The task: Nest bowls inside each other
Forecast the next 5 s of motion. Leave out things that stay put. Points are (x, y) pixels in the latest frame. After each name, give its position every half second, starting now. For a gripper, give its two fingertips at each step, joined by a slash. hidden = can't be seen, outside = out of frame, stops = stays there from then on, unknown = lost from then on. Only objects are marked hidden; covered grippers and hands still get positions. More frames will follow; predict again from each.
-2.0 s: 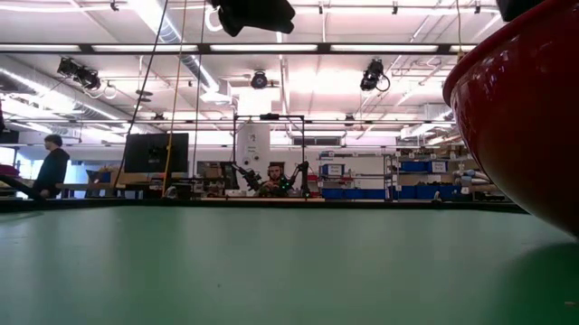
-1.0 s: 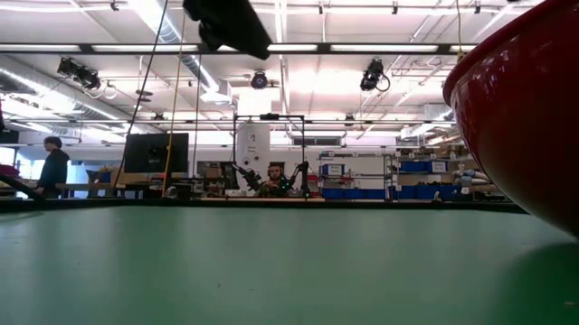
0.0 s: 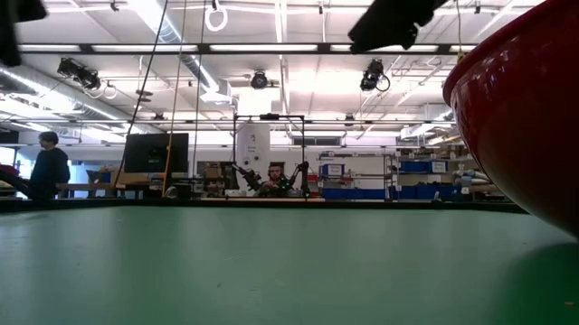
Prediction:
small red bowl: hidden hidden hidden hidden hidden hidden (180, 102) (260, 88) (295, 98) (297, 99) (301, 97)
robot's left gripper: (13, 60)/outside outside outside outside outside outside (139, 101)/(136, 102) (248, 97)/(247, 98) (274, 106)/(273, 107) (278, 108)/(278, 109) (285, 103)/(284, 104)
robot's right gripper: (350, 42)/(351, 55) (329, 61)/(331, 73) (327, 78)/(329, 88) (326, 76)/(328, 87) (326, 76)/(328, 87) (333, 79)/(332, 90) (344, 62)/(332, 67) (334, 56)/(334, 70) (319, 86)/(323, 95) (310, 83)/(313, 92) (310, 96)/(312, 104)

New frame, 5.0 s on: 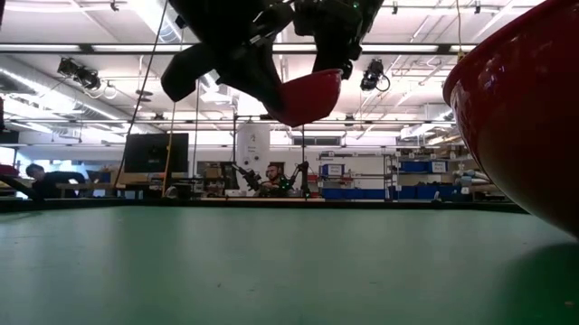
small red bowl: (301, 97) (310, 97) (336, 101) (411, 85) (500, 40) hidden hidden hidden hidden hidden hidden
robot's left gripper: (285, 103)/(284, 104) (300, 89)/(299, 91) (301, 85)/(296, 91) (268, 121)/(252, 124) (258, 88)/(249, 85) (252, 58)/(246, 51) (250, 60)/(244, 54) (245, 60)/(238, 52) (244, 47)/(240, 38) outside outside
robot's right gripper: (310, 96)/(312, 104) (318, 101)/(318, 102) (344, 112)/(344, 112) (373, 68)/(372, 69) (496, 40)/(494, 43) outside outside outside (571, 12)/(520, 60) outside outside

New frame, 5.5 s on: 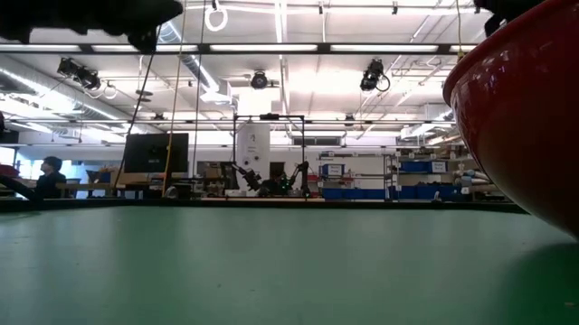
robot's left gripper: (182, 3)/(181, 2) (159, 26)/(158, 26) (136, 32)/(136, 32) (143, 59)/(142, 59) (143, 65)/(143, 65) (139, 56)/(139, 55) (145, 83)/(145, 83) (151, 89)/(150, 88) stops
robot's right gripper: (479, 2)/(479, 2) (447, 27)/(447, 27) (473, 41)/(473, 41) (471, 68)/(471, 68) (468, 88)/(468, 88) (467, 75)/(467, 75) (467, 80)/(465, 83) stops

